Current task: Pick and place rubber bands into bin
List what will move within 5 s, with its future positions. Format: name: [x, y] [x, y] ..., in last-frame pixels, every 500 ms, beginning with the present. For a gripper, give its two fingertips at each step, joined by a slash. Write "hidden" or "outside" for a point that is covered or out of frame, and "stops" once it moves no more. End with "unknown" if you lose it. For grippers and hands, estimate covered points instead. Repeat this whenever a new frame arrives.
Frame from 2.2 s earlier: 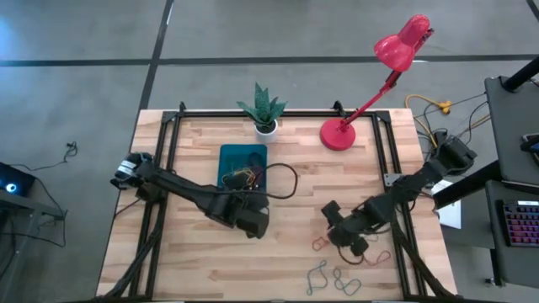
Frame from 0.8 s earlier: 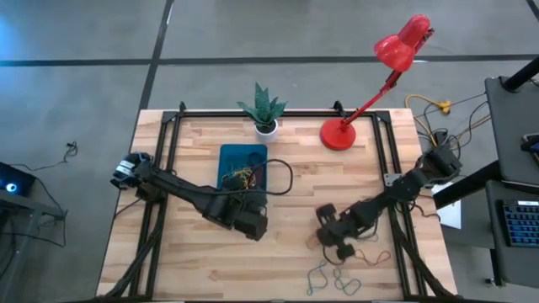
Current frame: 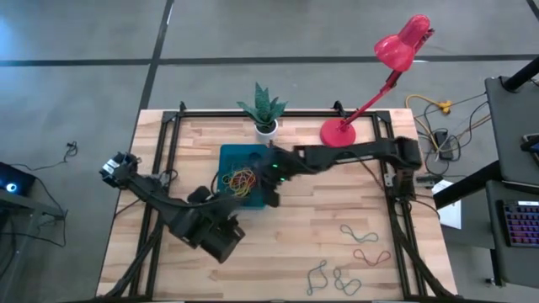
red rubber band: [257, 180] [248, 180] stops
green rubber band: [359, 234] [359, 234] [359, 234] [359, 234] [359, 234] [359, 234] [356, 233] [351, 232] hidden hidden [250, 190]
robot's left gripper: [229, 205]/[236, 214] [216, 207]/[224, 215] [216, 202]/[225, 210] [224, 200]/[233, 208] [223, 200]/[231, 208] [223, 202]/[231, 209] [223, 202]/[231, 210] [223, 202]/[231, 210] [224, 202]/[232, 210] [224, 201]/[232, 209] [220, 203]/[229, 211]
robot's right gripper: [255, 185]/[255, 185] [248, 186]/[247, 179] [294, 197]/[292, 186] [341, 212]/[341, 201] [350, 224]/[351, 213] [348, 232]/[350, 221] [344, 231]/[345, 226] [341, 232]/[341, 232] [311, 208]/[311, 208] [256, 177]/[256, 177] [254, 188]/[254, 185]

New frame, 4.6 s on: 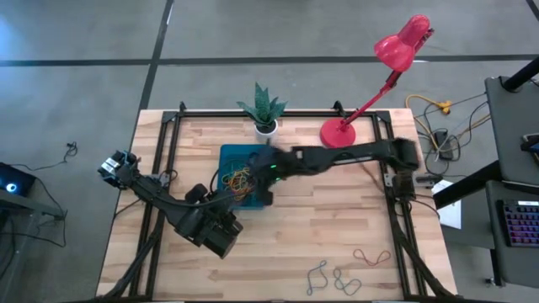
red rubber band: [371, 258] [371, 258] [371, 258] [371, 258] [371, 258] hidden hidden hidden hidden hidden [243, 185]
robot's left gripper: [224, 200]/[232, 208] [220, 203]/[229, 211] [222, 204]/[230, 212] [223, 205]/[231, 213] [223, 205]/[231, 213] [223, 204]/[230, 213] [223, 204]/[230, 213] [223, 204]/[231, 213] [219, 201]/[227, 210] [214, 205]/[222, 213] [213, 204]/[220, 213]
robot's right gripper: [247, 180]/[247, 180] [259, 188]/[259, 183] [327, 219]/[324, 208] [369, 250]/[366, 239] [368, 261]/[366, 250] [361, 261]/[362, 253] [354, 255]/[354, 255] [326, 219]/[326, 219] [269, 178]/[269, 178] [246, 185]/[246, 184] [265, 199]/[263, 189]

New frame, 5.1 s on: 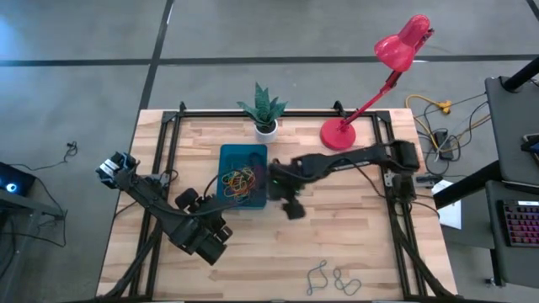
red rubber band: [245, 181] [245, 181] [245, 181] [245, 181] [245, 181] [245, 181] [245, 181] [245, 181] [245, 181] [269, 197] [269, 197]
green rubber band: [245, 193] [245, 193] [245, 193] [245, 193] [245, 193] [245, 193] [245, 193] [245, 193] [245, 193] [269, 209] [269, 209]
red rubber band: [243, 185] [243, 185] [243, 185] [243, 185] [243, 185] [243, 185] [243, 185] [243, 185] [243, 185] [267, 201] [267, 201]
blue rubber band: [317, 278] [317, 278] [317, 278] [317, 278] [317, 278] [317, 278] [310, 274] [256, 205] [243, 193] [267, 209] [267, 209]
teal plastic bin: [243, 176] [243, 176] [243, 176] [243, 176] [243, 176] [243, 176] [243, 176] [243, 176] [243, 176] [268, 191] [268, 191]
robot's left gripper: [213, 205]/[220, 213] [231, 215]/[237, 225] [290, 235]/[293, 246] [295, 244]/[298, 254] [274, 227]/[279, 238] [264, 227]/[269, 238] [257, 227]/[261, 238] [235, 210]/[241, 221] [224, 197]/[229, 207] [226, 198]/[233, 208] [253, 217]/[257, 228]
robot's right gripper: [279, 208]/[275, 197] [331, 233]/[324, 221] [353, 243]/[349, 230] [354, 251]/[348, 239] [332, 266]/[325, 255] [324, 268]/[318, 259] [311, 255]/[311, 254] [258, 203]/[258, 203] [258, 188]/[258, 181] [290, 209]/[288, 196] [360, 254]/[351, 244]

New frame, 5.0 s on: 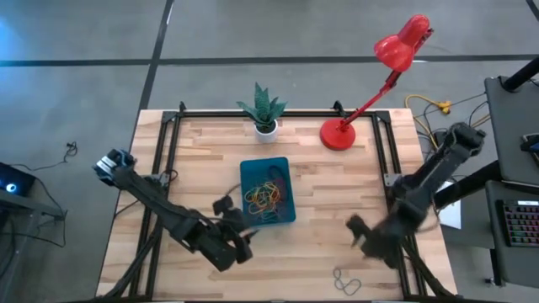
green rubber band: [347, 283] [347, 283] [347, 282] [346, 282] hidden hidden [263, 186] stops
robot's left gripper: [253, 217]/[257, 228] [269, 241]/[273, 252] [272, 241]/[276, 253] [272, 242]/[276, 253] [271, 241]/[275, 252] [246, 199]/[251, 210] [221, 178]/[227, 189] [228, 180]/[232, 190] [238, 157]/[240, 166] [231, 148]/[233, 156] [222, 152]/[224, 160]
robot's right gripper: [360, 254]/[351, 244] [352, 278]/[341, 270] [345, 287]/[335, 283] [338, 278]/[332, 275] [310, 250]/[310, 250] [272, 194]/[272, 194] [264, 180]/[264, 171] [293, 188]/[294, 178] [326, 167]/[330, 160] [345, 169]/[347, 163] [350, 169]/[350, 164]

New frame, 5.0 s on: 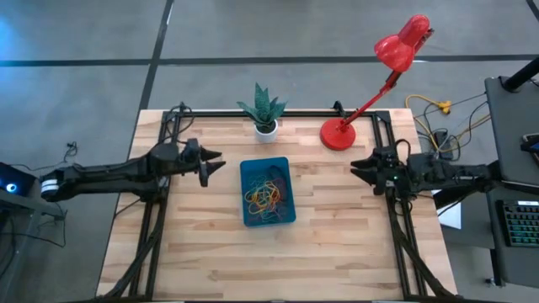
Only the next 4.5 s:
robot's left gripper: [222, 152]/[224, 160] [218, 168]/[221, 175] [212, 160]/[213, 167] [207, 158]/[206, 167] [204, 166]/[201, 176] [205, 167]/[202, 176] [211, 170]/[209, 179] [215, 172]/[213, 181] stops

